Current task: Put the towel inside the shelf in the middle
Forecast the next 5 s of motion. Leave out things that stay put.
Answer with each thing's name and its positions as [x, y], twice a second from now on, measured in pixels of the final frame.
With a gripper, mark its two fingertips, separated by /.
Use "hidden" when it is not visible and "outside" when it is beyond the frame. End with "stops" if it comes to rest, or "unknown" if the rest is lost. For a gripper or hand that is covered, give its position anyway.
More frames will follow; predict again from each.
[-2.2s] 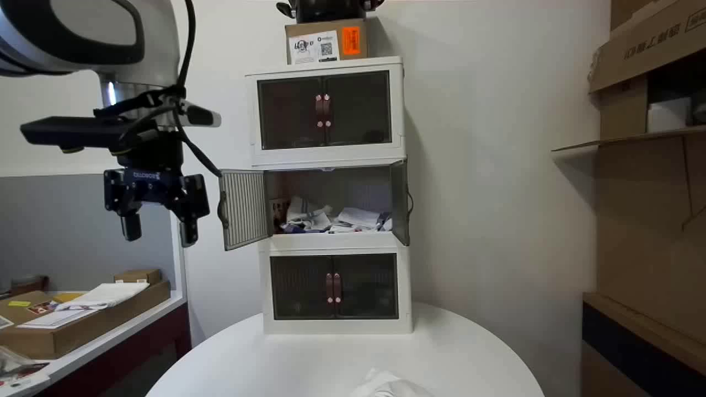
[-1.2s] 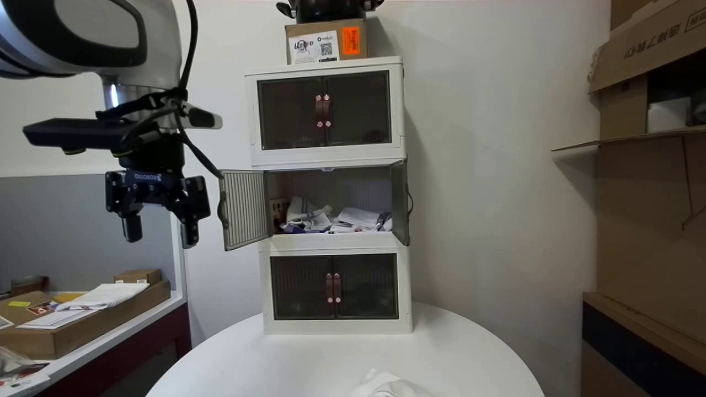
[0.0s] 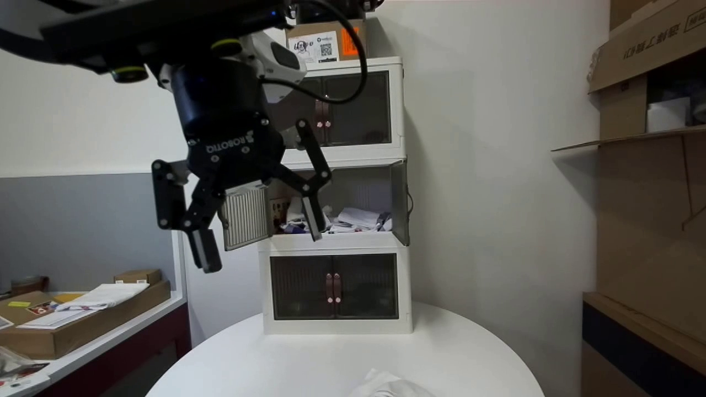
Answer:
gripper: [322, 236]/[226, 269] [322, 236]/[226, 269] [359, 188]/[292, 224] [395, 249]/[339, 267] [430, 330]/[376, 328] [438, 381]/[385, 373] outside outside [410, 382]/outside [400, 383]/outside outside

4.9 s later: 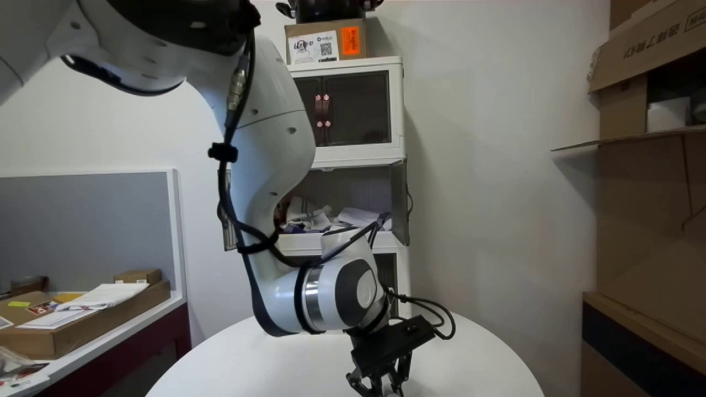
white towel with red stripes: [389, 394] [385, 393] [363, 364] [359, 306] [374, 266] [352, 246] [324, 230] [305, 218] [318, 224] [329, 234] [341, 234]
gripper: outside outside [358, 339]/[355, 340] [352, 271]/[349, 272] [366, 227]/[363, 228] [331, 225]/[328, 225] [291, 189]/[289, 189] [295, 186]/[292, 186] [310, 191]/[308, 190] [321, 211]/[319, 210] [348, 205]/[346, 203]

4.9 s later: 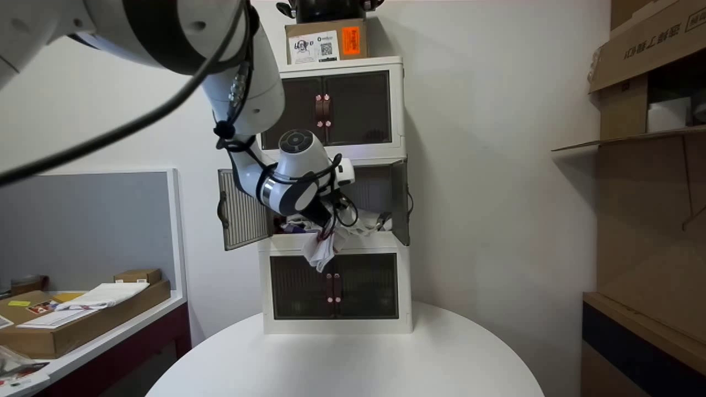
white towel with red stripes: [334, 237] [356, 225] stops
gripper: [337, 209]/[335, 207] [367, 193]/[365, 192] [365, 192]/[363, 190] [365, 194]/[363, 193] [365, 201]/[363, 200] [362, 205]/[360, 204] [364, 208]/[356, 204] [364, 208]/[356, 204] [374, 210]/[358, 204] [382, 206]/[359, 199] [380, 212]/[356, 206]

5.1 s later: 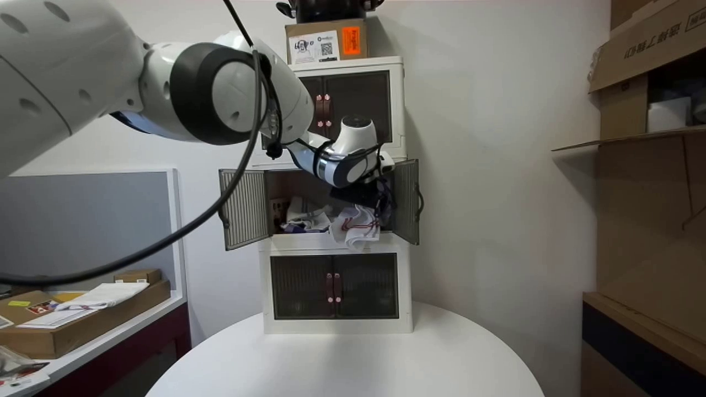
gripper: [380, 212]/[356, 206] [379, 219]/[354, 212] [380, 215]/[353, 210] [374, 235]/[347, 230] [356, 243]/[341, 239] [346, 228]/[345, 228] [345, 229]/[345, 229] [349, 228]/[344, 225] [355, 222]/[340, 211] [356, 224]/[339, 210] [369, 223]/[349, 213]

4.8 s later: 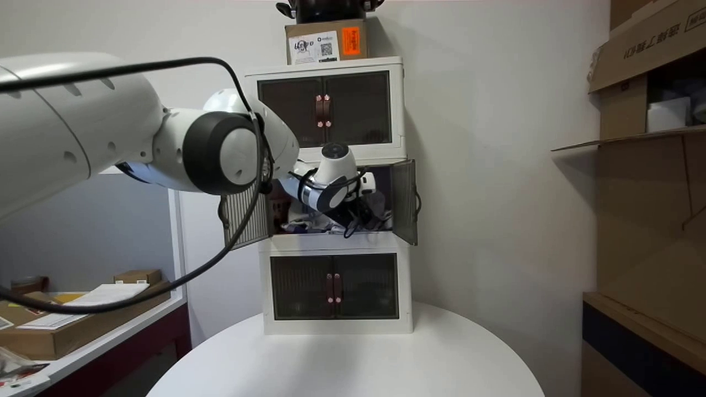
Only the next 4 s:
gripper: [364, 223]/[345, 212] [367, 222]/[347, 212] [360, 223]/[339, 213] [355, 227]/[333, 217] [345, 235]/[323, 225] [330, 205]/[306, 198] [345, 200]/[319, 192] [343, 223]/[315, 211] [343, 196]/[310, 193]

